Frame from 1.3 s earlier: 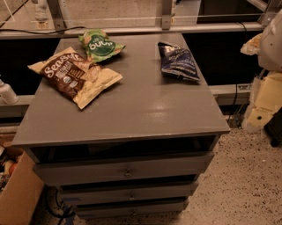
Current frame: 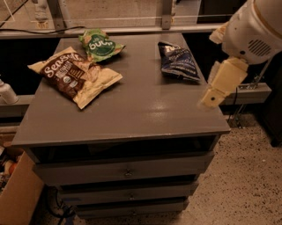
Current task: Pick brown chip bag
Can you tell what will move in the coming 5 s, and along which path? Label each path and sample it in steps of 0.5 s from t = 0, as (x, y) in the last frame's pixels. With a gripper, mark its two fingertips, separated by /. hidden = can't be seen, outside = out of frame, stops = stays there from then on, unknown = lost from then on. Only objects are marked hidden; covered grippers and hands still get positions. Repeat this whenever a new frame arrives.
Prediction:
brown chip bag: (75, 76) (75, 76) (75, 76) (75, 76) (75, 76) (75, 76) (75, 76) (70, 77) (70, 76) (72, 73) (74, 68)
robot gripper: (206, 109)/(200, 105) (182, 107)/(176, 103) (158, 105)/(152, 100) (132, 103)/(128, 98) (110, 100)/(107, 94) (93, 100)/(92, 93) (76, 101)/(77, 92) (73, 98)/(74, 90) (74, 94)/(75, 88) (77, 88)/(78, 85) (79, 77)/(80, 74)

